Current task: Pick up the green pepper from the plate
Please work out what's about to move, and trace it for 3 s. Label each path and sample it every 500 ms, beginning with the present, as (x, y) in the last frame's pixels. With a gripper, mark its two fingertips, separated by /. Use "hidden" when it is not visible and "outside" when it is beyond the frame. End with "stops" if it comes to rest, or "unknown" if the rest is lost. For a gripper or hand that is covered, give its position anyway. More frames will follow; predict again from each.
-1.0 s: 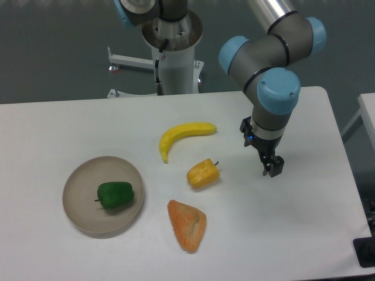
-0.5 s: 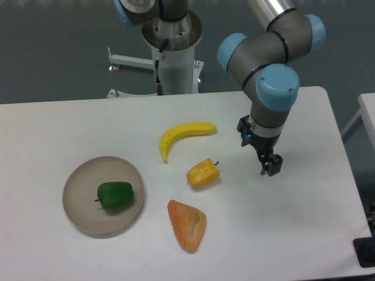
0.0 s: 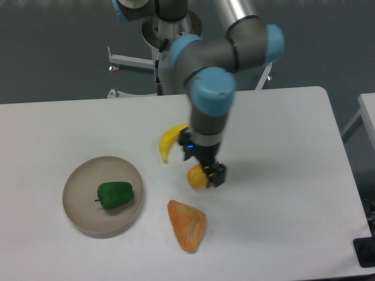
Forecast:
green pepper: (115, 195) (115, 195) (115, 195) (115, 194) (115, 191) (149, 178) (210, 156)
gripper: (207, 184)/(186, 160) (142, 196)/(125, 170) (117, 201)/(104, 174) (116, 204)/(103, 177) (110, 194)/(109, 191) (148, 177)/(146, 175) (212, 159)/(210, 157)

